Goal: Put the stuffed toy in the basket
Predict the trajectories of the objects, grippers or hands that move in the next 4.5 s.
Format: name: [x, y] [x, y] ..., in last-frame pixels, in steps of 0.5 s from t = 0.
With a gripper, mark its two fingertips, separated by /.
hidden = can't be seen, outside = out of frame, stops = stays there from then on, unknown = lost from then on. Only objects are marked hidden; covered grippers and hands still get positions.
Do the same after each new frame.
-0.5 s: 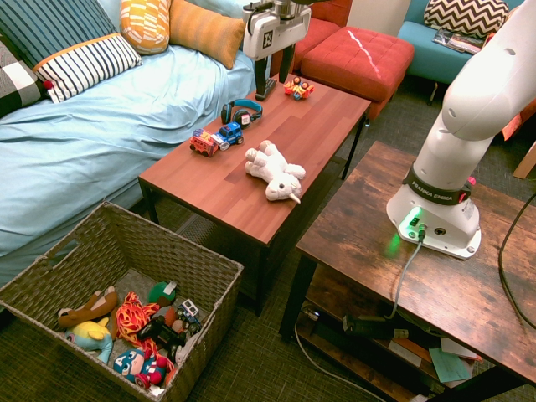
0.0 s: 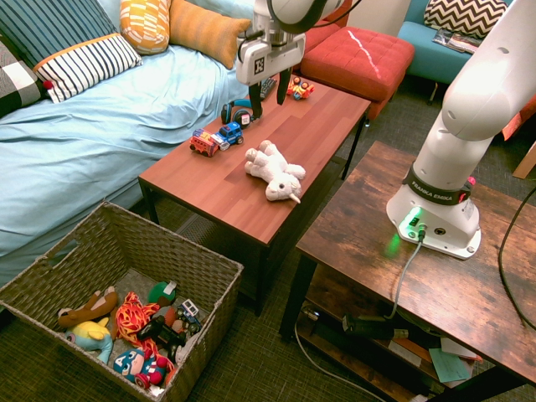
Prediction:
white stuffed unicorn: [275, 171] [275, 171] [275, 171] [275, 171] [274, 171] [264, 164] [231, 146] [199, 163] [168, 205] [136, 247]
robot gripper: [258, 116]/[281, 104] [262, 142]/[285, 130] [266, 167]/[290, 156] [266, 181]/[290, 170] [266, 181]/[287, 170] [260, 173]/[273, 162] [231, 152]/[241, 142] [199, 169]/[209, 158] [166, 210]/[176, 199] [133, 252]/[143, 240]

